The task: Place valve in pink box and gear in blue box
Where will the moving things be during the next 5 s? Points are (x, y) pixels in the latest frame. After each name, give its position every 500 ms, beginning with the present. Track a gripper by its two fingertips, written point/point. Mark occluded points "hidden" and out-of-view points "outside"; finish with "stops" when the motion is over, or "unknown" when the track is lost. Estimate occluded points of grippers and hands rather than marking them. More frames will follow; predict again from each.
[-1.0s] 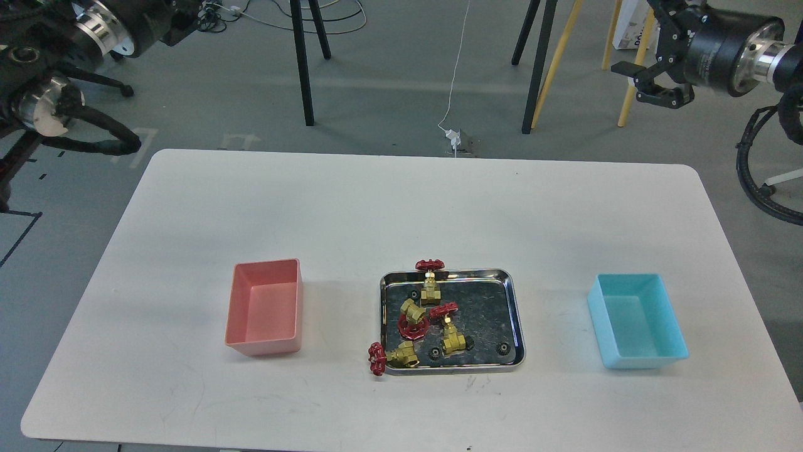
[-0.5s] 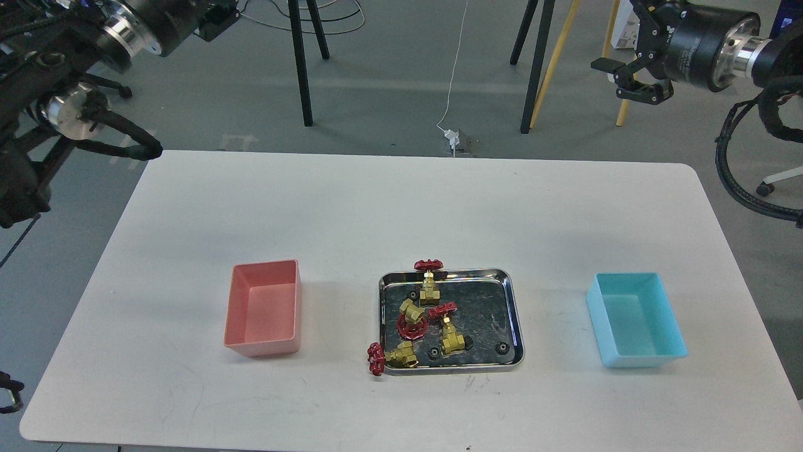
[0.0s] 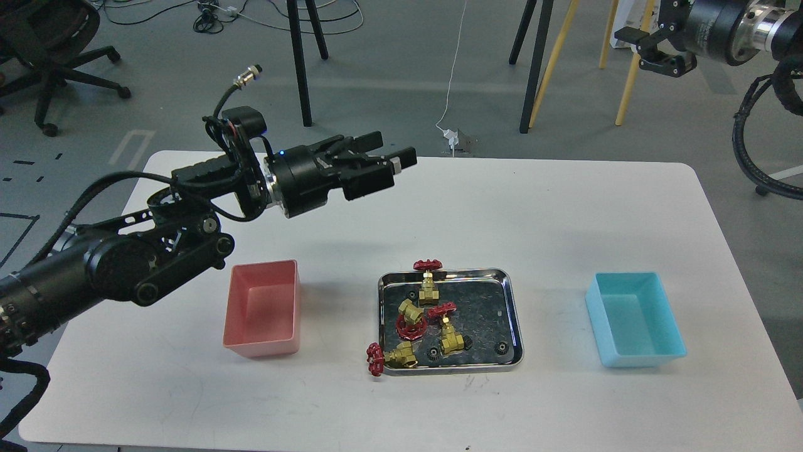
brass valve with red handwheel: (413, 319) (413, 319) (413, 319) (410, 319) (410, 318) (399, 305) (378, 284) (294, 261) (259, 271) (250, 298) (255, 306)
robot's left gripper: (410, 147)/(378, 136) (422, 188)/(390, 169) (441, 310)/(414, 271) (432, 328)/(406, 290) (427, 309)/(397, 278) (408, 293)/(402, 287) (383, 275)/(381, 274) (302, 240)/(299, 238) (262, 263)/(253, 259) (247, 272)/(211, 266) (171, 108)/(148, 131)
robot's right gripper: outside/(621, 25) outside/(626, 28) outside/(629, 28) outside/(627, 33) outside/(618, 33) outside/(618, 33) outside/(609, 35) outside/(592, 39) outside/(581, 42) (488, 48)/(518, 91) (417, 228)/(460, 215)

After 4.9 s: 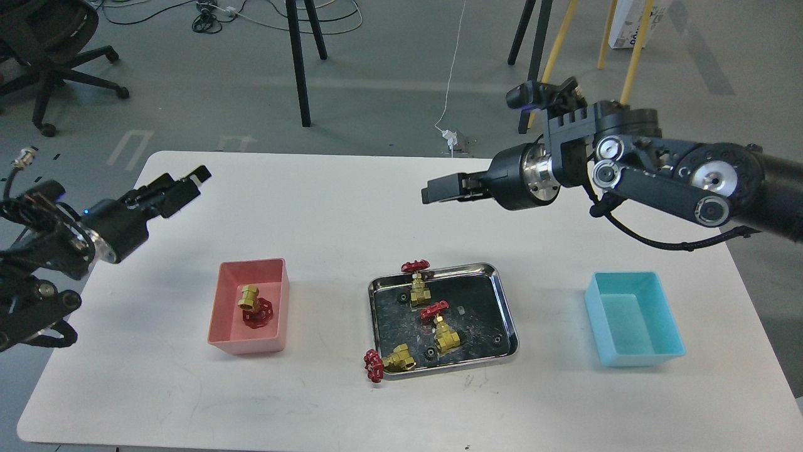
small black gear: (497, 339) (497, 339) (497, 339) hidden hidden hidden hidden (622, 290) (633, 304) (632, 325) (631, 331)
robot's left gripper: (193, 154)/(162, 167) outside outside outside outside outside outside outside outside outside unknown
robot's right gripper: (420, 204)/(465, 200) (436, 313)/(468, 278) (475, 329)/(498, 294) (476, 347)/(495, 313) (480, 346)/(493, 322) (490, 346)/(498, 331) (474, 310)/(474, 309) (573, 248)/(575, 247) (628, 304)/(665, 293) (590, 186)/(631, 197) unknown

